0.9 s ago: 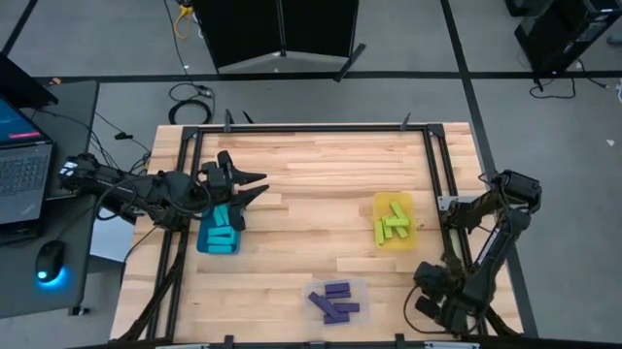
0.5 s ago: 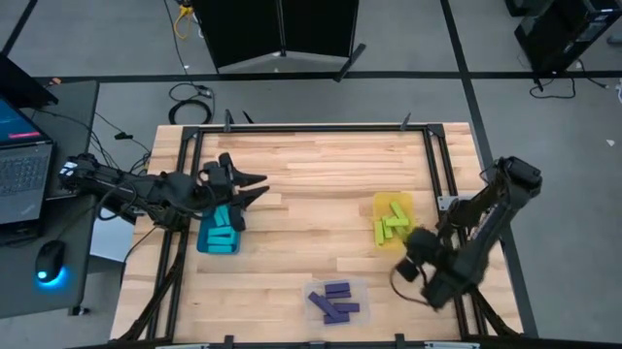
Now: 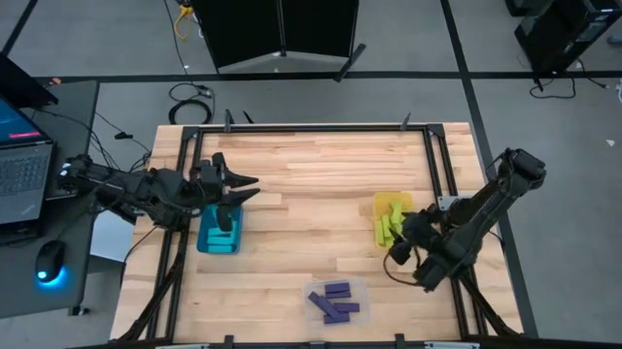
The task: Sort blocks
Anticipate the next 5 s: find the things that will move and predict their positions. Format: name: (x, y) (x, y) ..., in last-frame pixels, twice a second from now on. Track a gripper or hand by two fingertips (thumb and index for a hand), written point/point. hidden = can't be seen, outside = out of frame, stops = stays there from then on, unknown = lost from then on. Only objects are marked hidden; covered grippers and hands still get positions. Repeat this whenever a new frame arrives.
human hand: outside outside outside outside outside outside outside outside (7, 300)/(21, 290) (31, 252)/(52, 244) (32, 253)/(52, 246)
robot's left gripper: (260, 180)/(261, 189) (262, 188)/(263, 197) (258, 187)/(258, 188) (253, 191)/(253, 191) (253, 197)/(253, 197) (242, 195)/(242, 195) stops
robot's right gripper: (390, 229)/(403, 216) (372, 223)/(373, 223) (364, 208)/(364, 208) (386, 211)/(386, 211) (391, 205)/(391, 205) stops

